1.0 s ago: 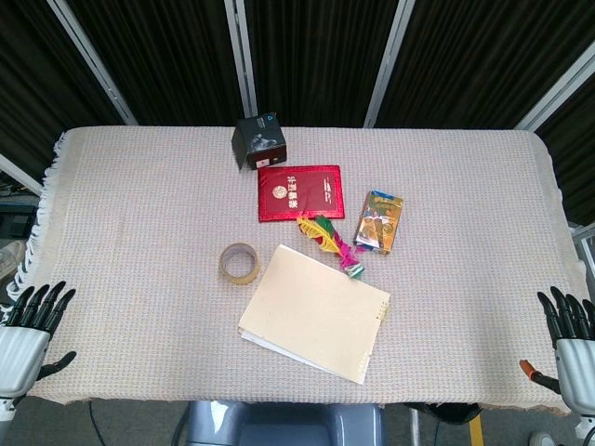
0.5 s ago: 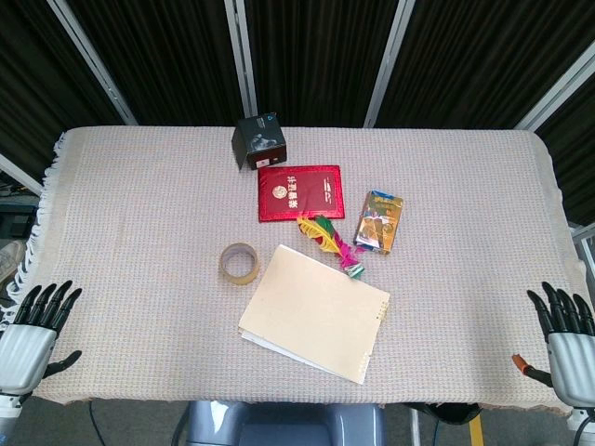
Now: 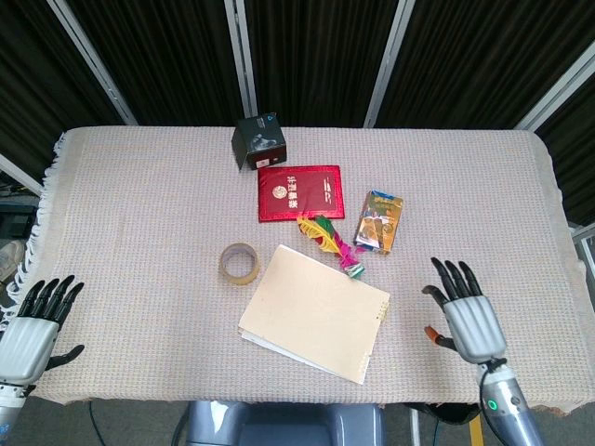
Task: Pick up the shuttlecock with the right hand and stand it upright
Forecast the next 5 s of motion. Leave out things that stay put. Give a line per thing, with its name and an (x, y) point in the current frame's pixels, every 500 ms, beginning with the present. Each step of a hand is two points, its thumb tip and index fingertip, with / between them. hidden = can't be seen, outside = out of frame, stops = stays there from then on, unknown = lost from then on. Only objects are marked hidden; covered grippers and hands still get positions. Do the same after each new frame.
colorful feather shuttlecock: (332, 244) (332, 244) (332, 244) (332, 244) (332, 244) (332, 245) (331, 247) (341, 247) (401, 258) (412, 274) (409, 279)
left robot hand: (83, 347)/(83, 283) (82, 339)/(80, 276) (81, 332)/(77, 269) (79, 326)/(74, 265) (77, 327)/(73, 265) (76, 325)/(71, 264) (77, 326)/(72, 265) (82, 329)/(78, 269) (91, 335)/(92, 274) (94, 337)/(95, 275) (90, 334)/(89, 271)
right robot hand: (427, 329)/(424, 291) (384, 297)/(378, 261) (359, 278)/(351, 240) (345, 266)/(335, 223) (330, 267)/(317, 221) (329, 259)/(317, 222) (330, 253)/(321, 228) (342, 255)/(336, 229) (403, 267)/(399, 244) (419, 276)/(421, 253) (468, 302)/(484, 231)

